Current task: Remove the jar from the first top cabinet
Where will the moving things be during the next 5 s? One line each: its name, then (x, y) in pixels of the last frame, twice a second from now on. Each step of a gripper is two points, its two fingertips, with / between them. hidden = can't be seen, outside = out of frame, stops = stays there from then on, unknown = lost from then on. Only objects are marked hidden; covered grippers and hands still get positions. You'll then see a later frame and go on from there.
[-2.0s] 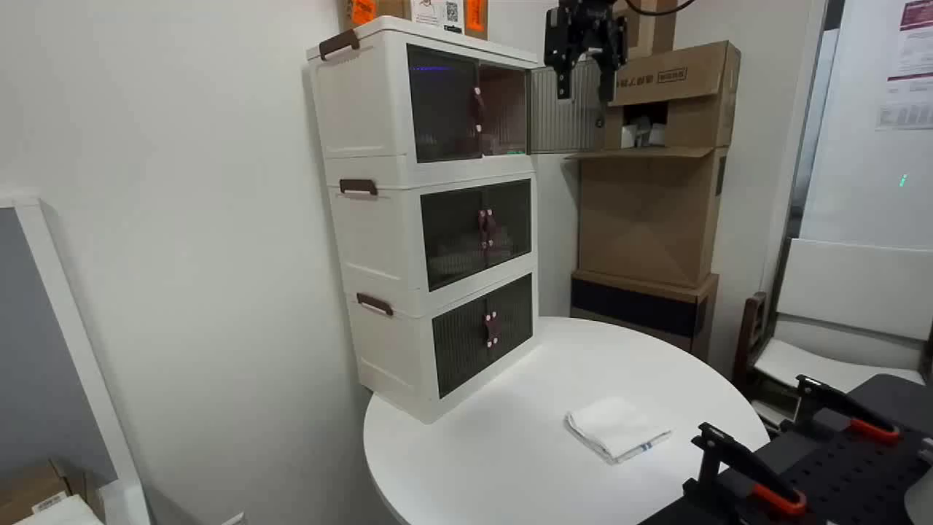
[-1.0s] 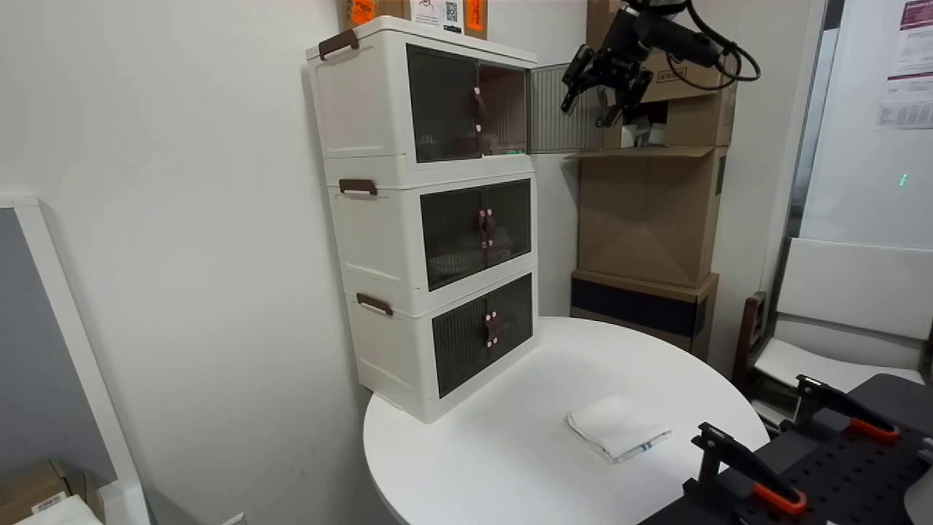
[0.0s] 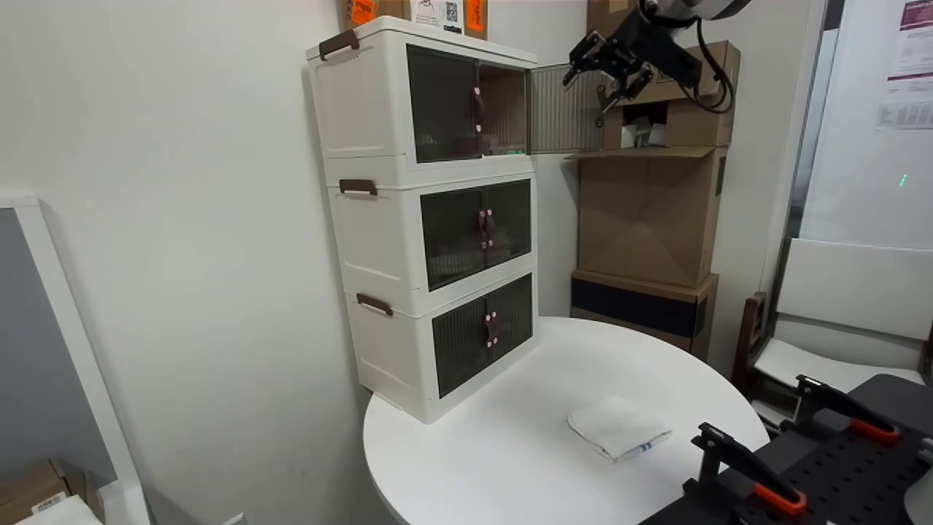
gripper: (600, 108)/(565, 89) (602, 113)/(567, 96) (588, 104)/(553, 89) (563, 105)/(530, 91) (551, 127)/(520, 115) (536, 149)/(507, 140) (520, 146)/(491, 137) (514, 141)/(486, 132) (509, 143)/(491, 137) stops

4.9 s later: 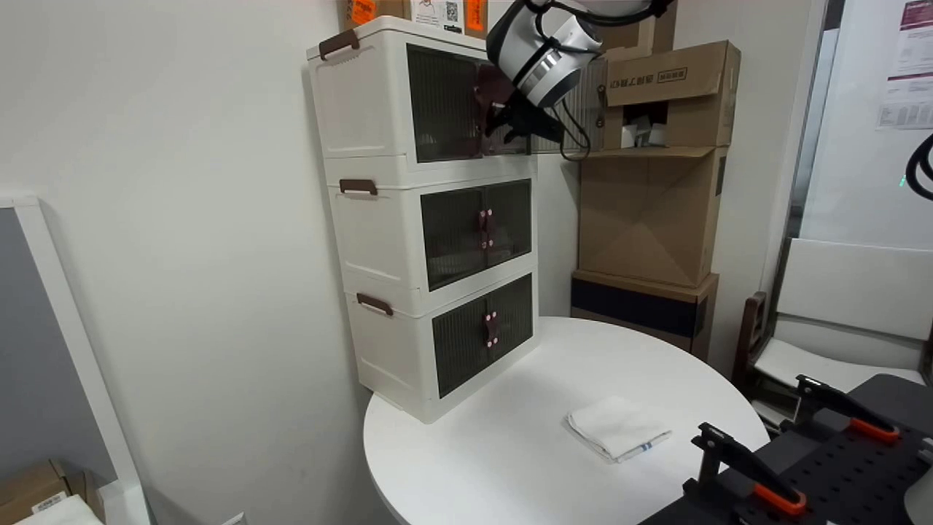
translucent plastic measuring jar: (497, 130) (489, 132) (485, 130) (489, 123) (513, 128) (554, 168) (595, 206) (611, 251) (607, 291) (607, 325) (620, 352)
gripper: (505, 141)/(488, 135) (495, 140)/(494, 140) (491, 138)/(491, 138) (496, 122)/(496, 121) (524, 93)/(524, 93) (568, 135)/(567, 135) (605, 192)/(604, 192) (623, 245)/(622, 245) (608, 279)/(608, 279) (612, 321)/(612, 321) (619, 345)/(618, 345)

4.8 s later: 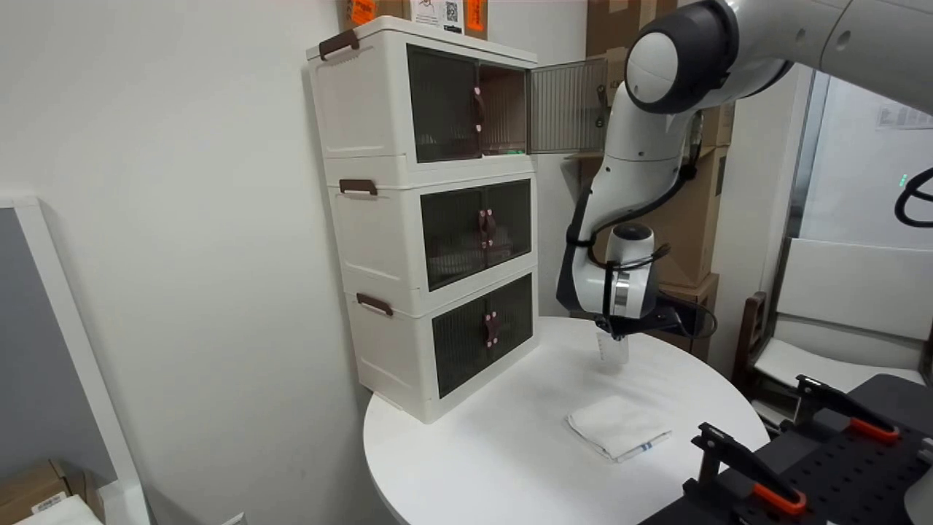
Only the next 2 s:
translucent plastic measuring jar: (612, 347) (631, 360) (650, 373) (657, 376) (657, 376)
gripper: (617, 337)/(616, 337) (617, 344)/(616, 344) (601, 328)/(581, 333) (574, 265)/(544, 262) (574, 244)/(542, 233)

